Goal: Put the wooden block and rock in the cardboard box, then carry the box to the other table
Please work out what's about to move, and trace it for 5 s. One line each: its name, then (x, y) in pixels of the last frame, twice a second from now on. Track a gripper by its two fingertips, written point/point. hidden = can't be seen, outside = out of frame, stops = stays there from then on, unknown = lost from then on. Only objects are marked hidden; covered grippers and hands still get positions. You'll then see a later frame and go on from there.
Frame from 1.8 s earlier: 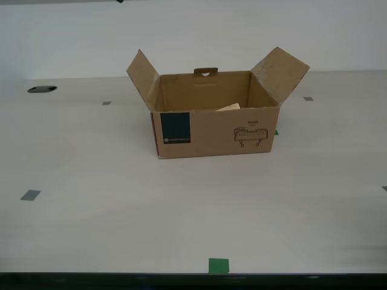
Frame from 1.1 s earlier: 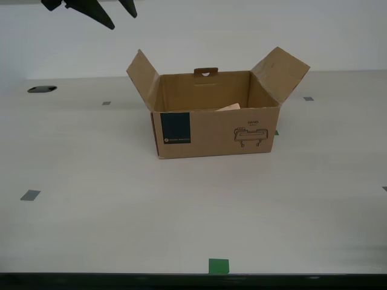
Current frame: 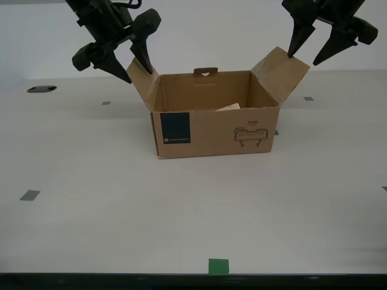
open cardboard box: (215, 109) (215, 109) (215, 109) (215, 109) (215, 109) (215, 109) (214, 108) (211, 100) (215, 94) (219, 89) (225, 84)
wooden block: (220, 115) (220, 115) (220, 115) (220, 115) (220, 115) (220, 115) (219, 115) (215, 111) (216, 107) (218, 103) (222, 100)
left gripper: (131, 83)/(151, 74) (137, 100)/(157, 91) (140, 97)/(160, 88) (142, 95)/(164, 86) (143, 95)/(163, 87) (153, 91)/(158, 88) (155, 91)/(157, 89) (153, 79)/(156, 77) (153, 72)/(156, 70) (153, 67)/(156, 65) (154, 67)/(156, 65)
right gripper: (289, 57)/(314, 65) (272, 78)/(296, 86) (259, 80)/(284, 90) (256, 79)/(280, 90) (256, 81)/(276, 90) (261, 84)/(268, 87) (262, 85)/(265, 86) (263, 80)/(266, 82) (269, 73)/(272, 75) (275, 66)/(278, 67) (280, 55)/(283, 57)

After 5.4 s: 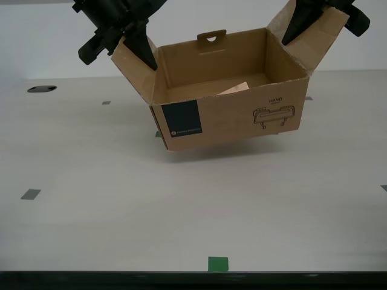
left gripper: (154, 72)/(156, 69) (156, 61)/(159, 59) (159, 58)/(161, 56) (159, 58)/(162, 56) (160, 58)/(162, 56) (159, 57)/(161, 55) (159, 57)/(162, 54) (161, 57)/(164, 55) stops

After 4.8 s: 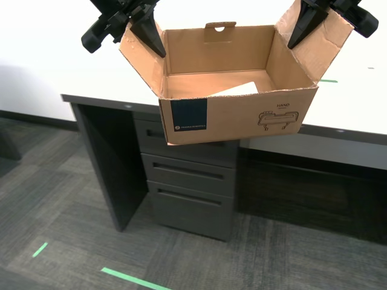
open cardboard box: (236, 77) (235, 76) (235, 76) (235, 76) (234, 76) (232, 76) (231, 74) (233, 70) stops
left gripper: (162, 59)/(164, 57) (163, 57)/(165, 56) (163, 56)/(166, 54) (163, 56)/(166, 55) (163, 57)/(165, 55) (161, 58)/(163, 56) (162, 55)/(164, 53) (165, 48)/(167, 46) stops

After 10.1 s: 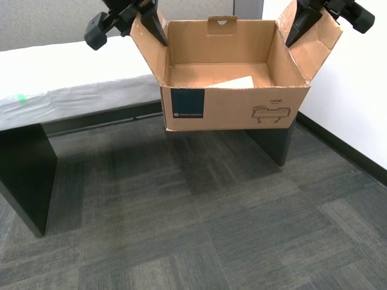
open cardboard box: (233, 69) (233, 69) (232, 71) (231, 72) (231, 72) (232, 74) (233, 75) (233, 76) (227, 78) (217, 81) (209, 85)
wooden block: (226, 89) (225, 89) (224, 91) (223, 92) (224, 93) (224, 94) (226, 94) (226, 95) (221, 98) (212, 102) (205, 105)
left gripper: (164, 48)/(167, 46) (164, 48)/(166, 46) (162, 53)/(164, 51) (161, 54)/(163, 53) (161, 55)/(163, 53) (161, 57)/(163, 55) (162, 56)/(165, 54) (163, 55)/(165, 53) (156, 58)/(159, 57) (144, 62)/(146, 61) (136, 65)/(139, 63)
right gripper: (287, 47)/(290, 48) (287, 47)/(290, 49) (286, 48)/(289, 49) (285, 47)/(288, 49) (285, 47)/(288, 49) (286, 48)/(289, 50) (288, 50)/(291, 52) (289, 51)/(292, 53) (283, 51)/(286, 53) (273, 52)/(276, 54) (266, 55)/(269, 56)

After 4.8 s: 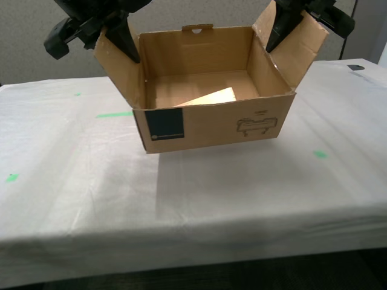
open cardboard box: (210, 83) (205, 89) (200, 91) (197, 88) (193, 86) (189, 84) (186, 88) (184, 91) stops
wooden block: (206, 104) (202, 108) (197, 111) (192, 109) (187, 106) (181, 105) (180, 106) (179, 108) stops
left gripper: (137, 65)/(139, 63) (135, 65)/(138, 64) (132, 67)/(135, 65) (128, 70)/(131, 68) (126, 71)/(129, 70) (125, 73)/(127, 72) (125, 75)/(128, 73) stops
right gripper: (267, 52)/(270, 54) (262, 63)/(265, 64) (254, 69)/(257, 70) (249, 61)/(252, 63) (243, 59)/(246, 60) (237, 57)/(240, 58) (234, 62)/(237, 63) (231, 66)/(234, 67) (231, 67)/(233, 68) (228, 66)/(238, 69) (220, 63)/(248, 70)

